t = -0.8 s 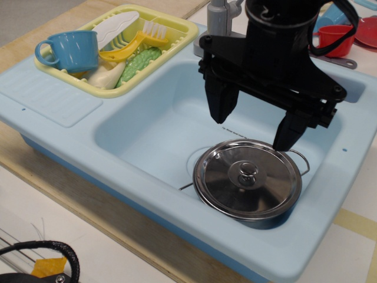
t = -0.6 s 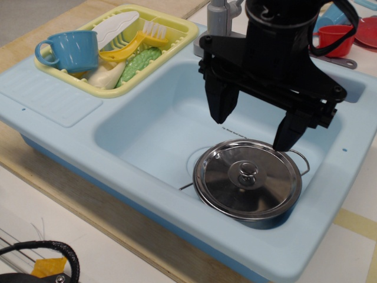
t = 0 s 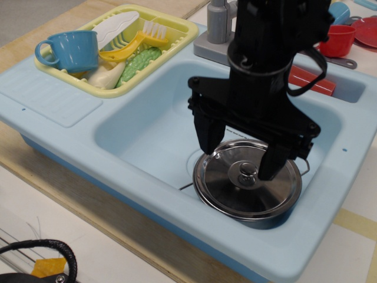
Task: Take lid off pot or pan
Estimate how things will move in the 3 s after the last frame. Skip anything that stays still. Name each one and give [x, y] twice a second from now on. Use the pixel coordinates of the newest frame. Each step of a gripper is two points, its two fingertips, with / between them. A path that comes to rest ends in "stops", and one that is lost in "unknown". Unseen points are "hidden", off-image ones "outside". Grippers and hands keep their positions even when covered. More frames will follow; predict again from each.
steel lid with knob: [247, 178] [247, 178] [245, 176] [243, 174] [238, 151] [233, 123] [230, 106]
steel pot with handles: [247, 186] [246, 185] [245, 184] [243, 182] [240, 181] [237, 180] [236, 180]
black robot gripper: [209, 153]/[265, 179] [215, 160]/[264, 184] [222, 167]/[256, 184] [230, 175]/[248, 183] [227, 154]/[243, 161] [222, 126]/[238, 132] [219, 109]/[234, 115]

